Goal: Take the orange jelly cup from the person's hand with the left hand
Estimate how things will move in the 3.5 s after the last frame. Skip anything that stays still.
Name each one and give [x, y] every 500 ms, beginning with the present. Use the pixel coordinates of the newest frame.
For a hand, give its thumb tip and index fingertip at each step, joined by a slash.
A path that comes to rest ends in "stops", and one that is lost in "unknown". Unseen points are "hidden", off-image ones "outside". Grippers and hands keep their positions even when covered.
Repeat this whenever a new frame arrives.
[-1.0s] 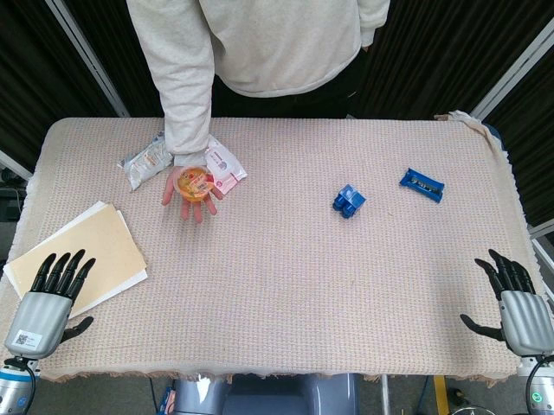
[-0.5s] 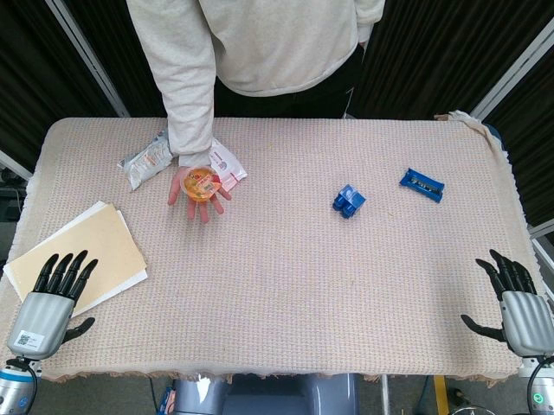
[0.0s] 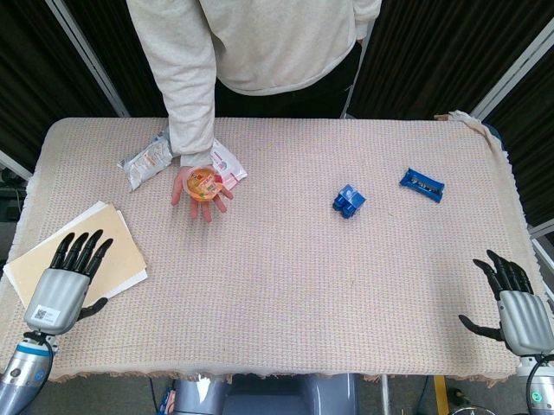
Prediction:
orange jelly cup: [203, 183] [203, 183] [203, 183] [202, 182] [209, 182] [220, 193] [205, 231] [148, 286]
left robot hand: [106, 299]/[112, 239] [140, 241]/[144, 184] [194, 192]/[193, 152] [211, 184]/[208, 153] [222, 192]/[220, 160] [232, 208]/[233, 174] [217, 246]/[221, 215] [158, 302]/[165, 271]
right robot hand: [459, 316]/[474, 259] [458, 317]/[473, 261] [463, 317]/[479, 262] [466, 317]/[483, 263] [467, 317]/[484, 263] [467, 317]/[485, 262] [471, 317]/[489, 261] [473, 317]/[492, 262]

